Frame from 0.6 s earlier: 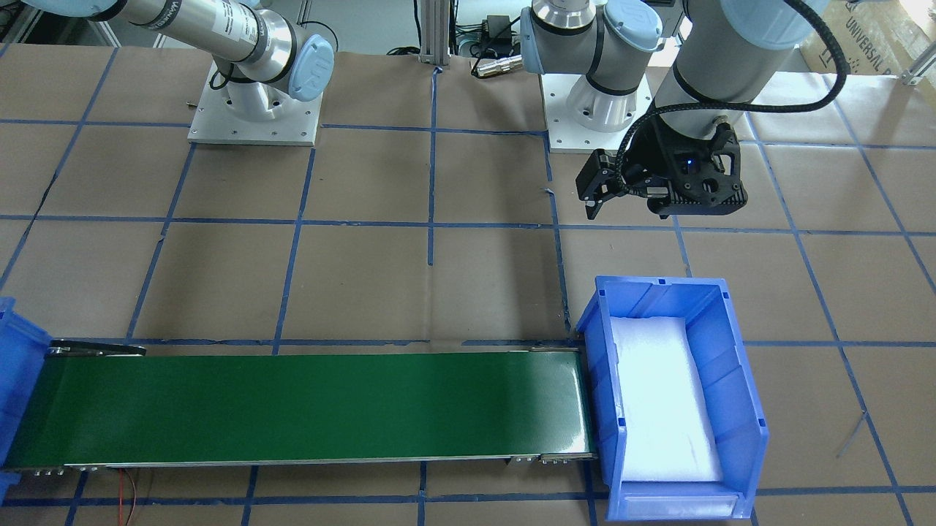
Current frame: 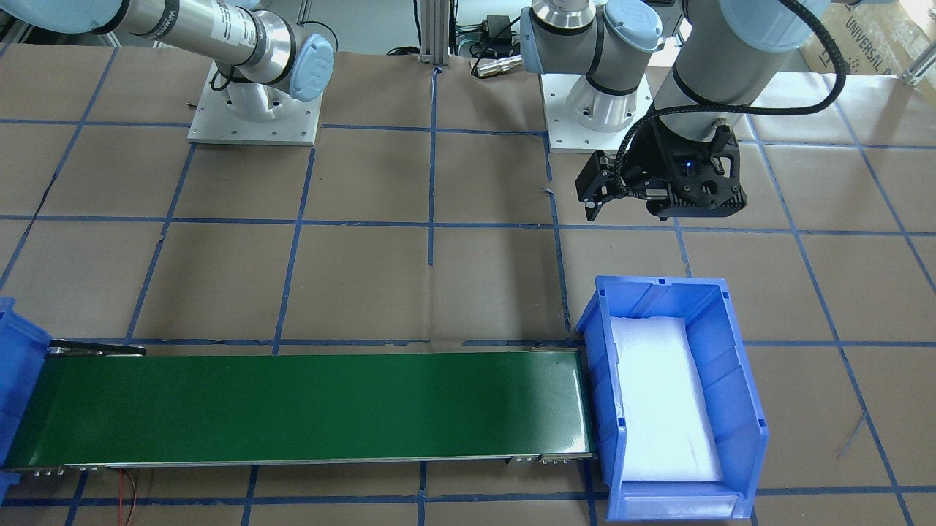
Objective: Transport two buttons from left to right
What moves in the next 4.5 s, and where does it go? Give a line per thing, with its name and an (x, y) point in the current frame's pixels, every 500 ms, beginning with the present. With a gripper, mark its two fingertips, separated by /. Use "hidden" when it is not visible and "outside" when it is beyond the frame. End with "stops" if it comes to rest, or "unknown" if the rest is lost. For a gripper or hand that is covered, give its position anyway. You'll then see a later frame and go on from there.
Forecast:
robot's right gripper: outside outside outside outside outside (88, 318)/(3, 330) (217, 231)/(137, 233) (264, 221)/(186, 218) (281, 218)/(205, 217) (284, 216)/(207, 216)

